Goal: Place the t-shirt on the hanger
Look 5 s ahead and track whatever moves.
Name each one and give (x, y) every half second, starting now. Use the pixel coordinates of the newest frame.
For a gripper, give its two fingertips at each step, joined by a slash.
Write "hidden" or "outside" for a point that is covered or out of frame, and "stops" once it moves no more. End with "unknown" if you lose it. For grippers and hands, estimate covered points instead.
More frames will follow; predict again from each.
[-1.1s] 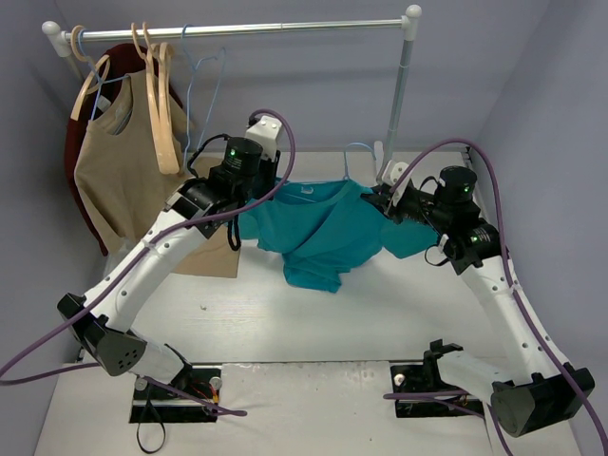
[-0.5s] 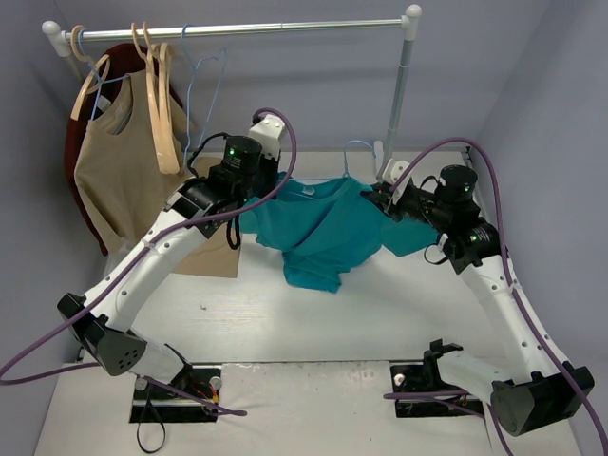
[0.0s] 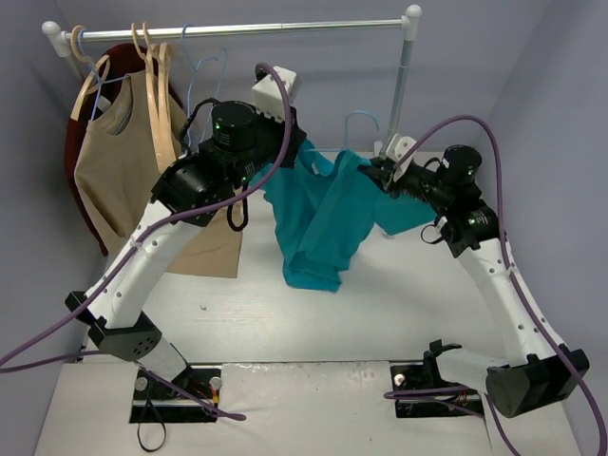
teal t-shirt: (332, 206) (309, 178) (315, 211) (321, 219) (322, 222) (318, 224) (314, 230) (303, 233) (277, 190) (265, 176) (265, 180)
light blue wire hanger: (340, 158) (342, 120) (340, 163) (341, 172) (342, 179) (339, 178) (333, 186) (319, 186) (287, 113) (273, 92) (271, 93)
robot's left gripper: (302, 133)/(306, 135) (307, 122)/(311, 124) (313, 146)/(321, 151) (332, 164)/(343, 176) (348, 168)/(356, 179) (356, 173)/(358, 176) (350, 178)/(352, 183) (332, 174)/(335, 178) (294, 99)/(300, 103) (256, 57)/(263, 60) (267, 79)/(274, 81)
robot's right gripper: (358, 165)/(360, 161) (363, 127)/(366, 122) (354, 181)/(357, 177) (355, 184)/(358, 179) (354, 190)/(356, 186) (352, 192)/(355, 187) (350, 202)/(358, 185) (364, 201)/(380, 180) (388, 163)/(419, 138) (391, 165)/(423, 142) (389, 169)/(420, 146)

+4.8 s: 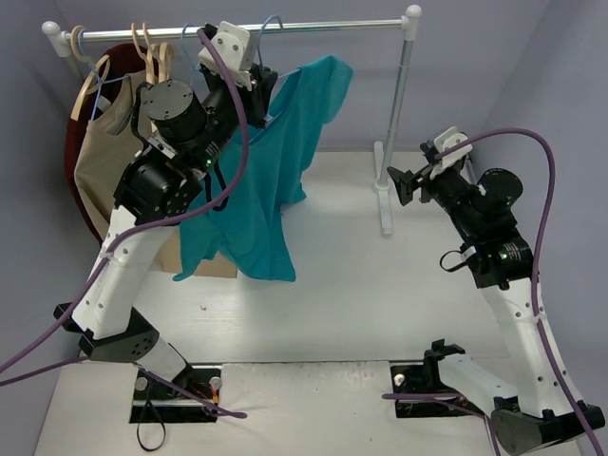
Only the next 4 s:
teal t-shirt: (260, 172) (260, 184) (249, 178) (250, 160) (256, 162) stops
light blue wire hanger: (268, 86) (259, 96) (237, 89) (239, 72) (246, 80) stops
robot's left gripper: (269, 70)/(275, 73) (268, 84)/(273, 86) (241, 75)/(246, 75) (237, 52)/(242, 52) (250, 65)/(255, 65) (233, 69)/(263, 69) (173, 113)/(209, 115) (158, 255)/(191, 256) (116, 279)/(154, 277)
robot's right gripper: (390, 167)/(422, 144) (387, 172)/(417, 150) (384, 180)/(411, 158) (379, 188)/(404, 166) (378, 188)/(404, 166) (378, 189)/(405, 166) (389, 199)/(428, 171) (410, 227)/(455, 211) (430, 241)/(477, 235)

